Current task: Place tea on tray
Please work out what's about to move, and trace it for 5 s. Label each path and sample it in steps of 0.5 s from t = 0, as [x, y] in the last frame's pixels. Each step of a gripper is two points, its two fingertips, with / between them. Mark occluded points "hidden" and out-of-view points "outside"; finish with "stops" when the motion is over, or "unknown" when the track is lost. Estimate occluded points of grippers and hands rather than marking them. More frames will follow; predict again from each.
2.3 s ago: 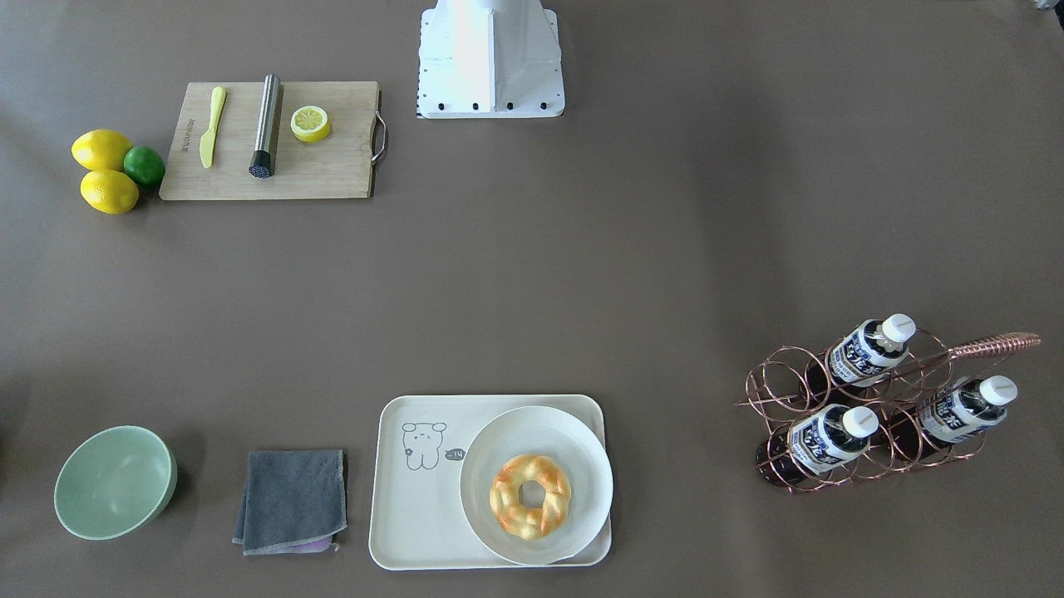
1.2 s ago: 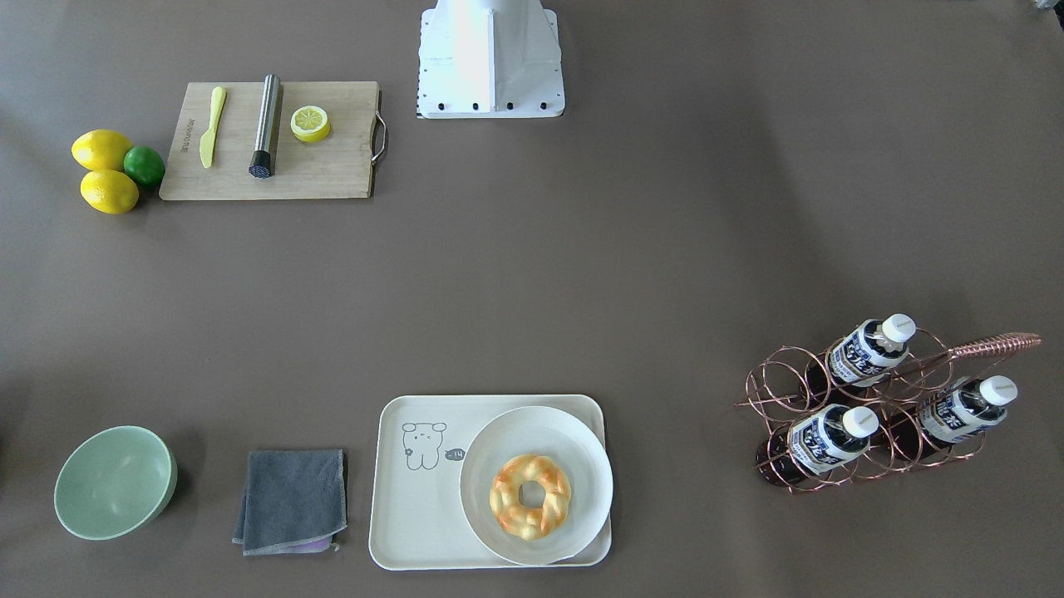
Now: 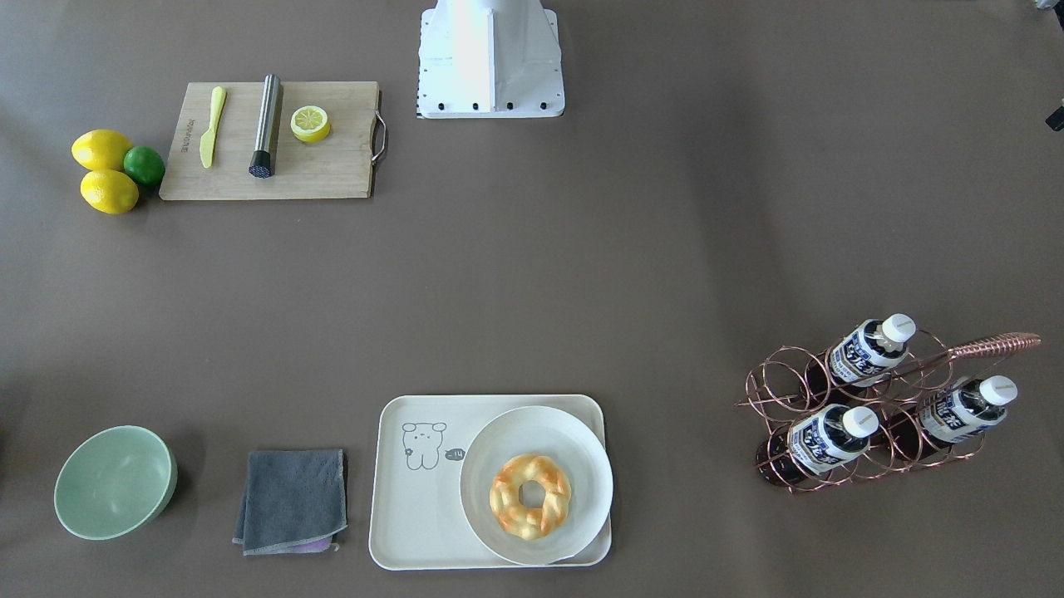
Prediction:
tea bottle with white cap: [854, 360] [854, 360] [854, 360] [854, 360] [854, 360] [854, 360] [854, 360] [854, 360] [854, 360] [858, 359] [893, 347]
right gripper: [1052, 126]/[1062, 133] [988, 158]/[1025, 164] [925, 189]/[985, 194] [904, 230]/[972, 233] [892, 271]/[963, 272] [882, 304]/[952, 303] [876, 323]/[940, 322] [874, 331]/[930, 329] [876, 329]/[921, 326] [882, 325]/[918, 322] [929, 307]/[966, 305]

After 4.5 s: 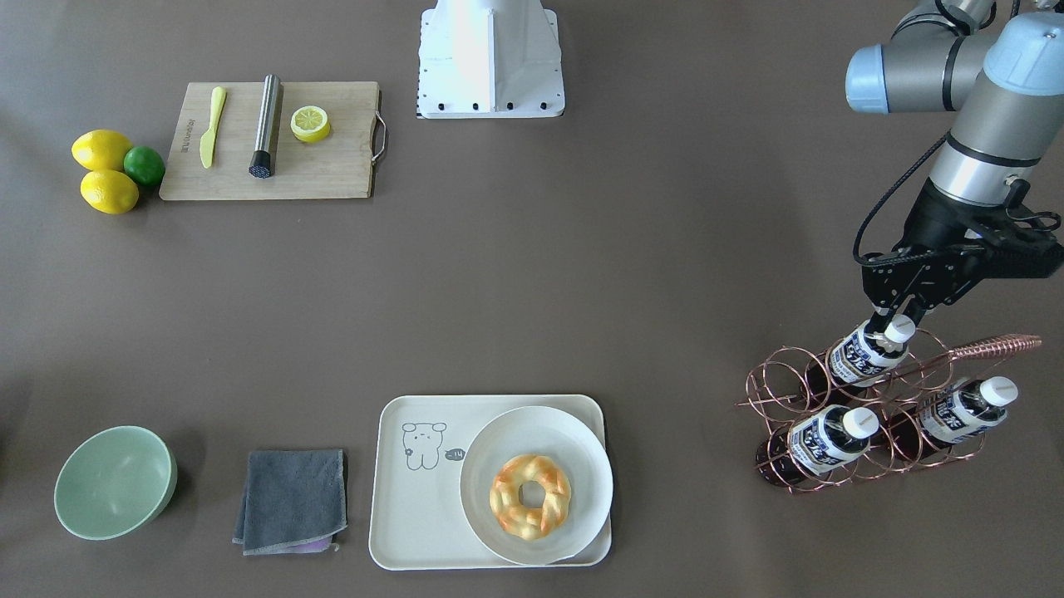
tea bottle with white cap: [854, 360] [889, 348] [910, 308] [923, 252] [782, 207] [649, 207] [541, 225] [514, 236] [508, 244] stops
right gripper: [878, 327]/[913, 324] [925, 309]/[961, 307] [952, 259]/[990, 257] [970, 192]/[1008, 190] [809, 143]/[848, 144] [655, 147]/[692, 148] [529, 173]/[564, 173] [499, 188]/[533, 189] [493, 201]/[525, 202] [487, 212]/[519, 214] [486, 211]/[519, 214]

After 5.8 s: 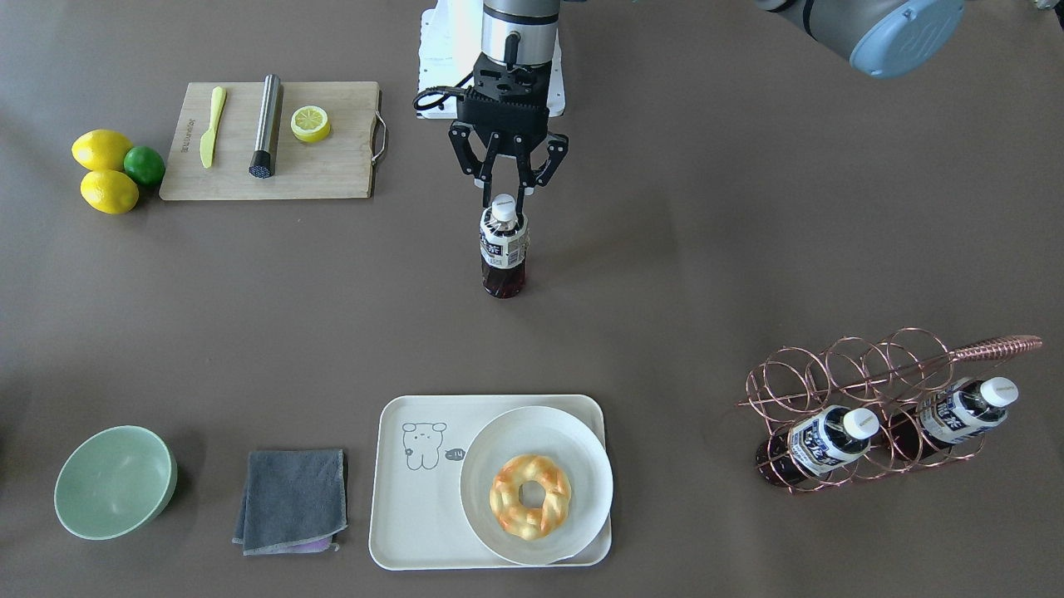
left gripper: outside outside outside outside outside [362, 158]/[442, 143] [396, 170]/[473, 158] [435, 184]/[507, 175] [474, 198]/[542, 193] [474, 220]/[531, 217] [478, 224]/[524, 222]
right gripper: [485, 208]/[519, 213] [506, 200]/[552, 208] [526, 193]/[584, 203] [591, 197]/[657, 210] [688, 210]/[759, 225] [786, 223]/[862, 241] [827, 221]/[905, 240] [860, 218]/[941, 236] [893, 215]/[976, 233] [899, 213]/[982, 231] [901, 211]/[984, 230]

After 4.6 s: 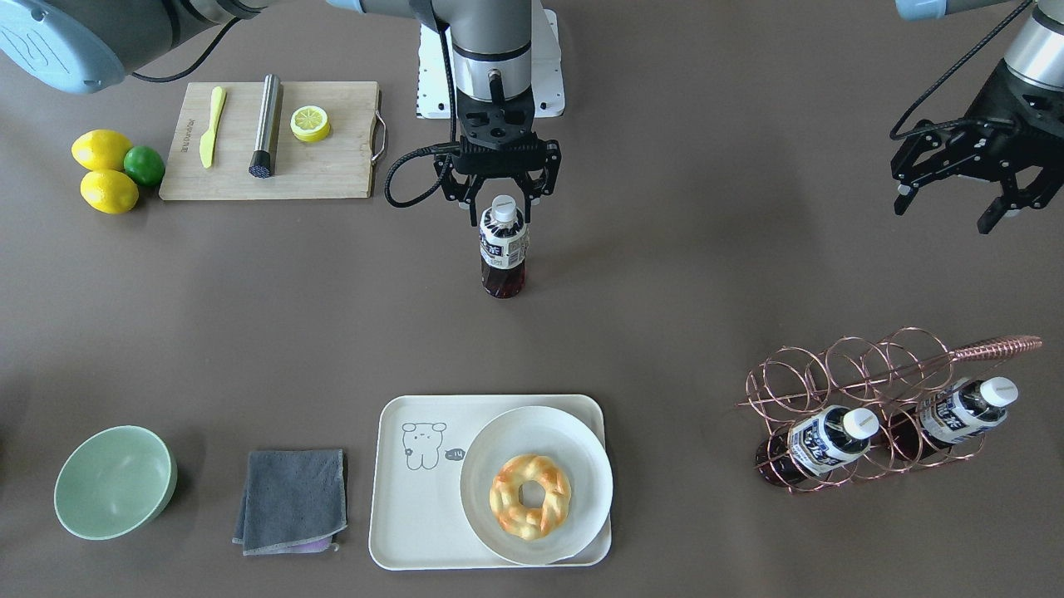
tea bottle with white cap: [504, 249] [502, 251] [501, 252] [490, 264] [460, 335] [425, 424] [406, 462] stops
left gripper: [474, 224]/[529, 221] [478, 224]/[523, 222] [483, 224]/[516, 222] [468, 233]/[501, 230] [433, 313]/[468, 309] [393, 414]/[429, 409] [374, 460]/[409, 455] [364, 461]/[417, 456] [334, 441]/[420, 435] [233, 365]/[335, 358] outside
right gripper: [899, 213]/[982, 231] [902, 211]/[984, 229] [904, 210]/[986, 228] [911, 205]/[992, 224] [952, 175]/[1019, 193] [1004, 136]/[1051, 155] [1027, 119]/[1062, 138] [1030, 119]/[1062, 138] [1031, 122]/[1062, 140] [1029, 124]/[1062, 142] outside

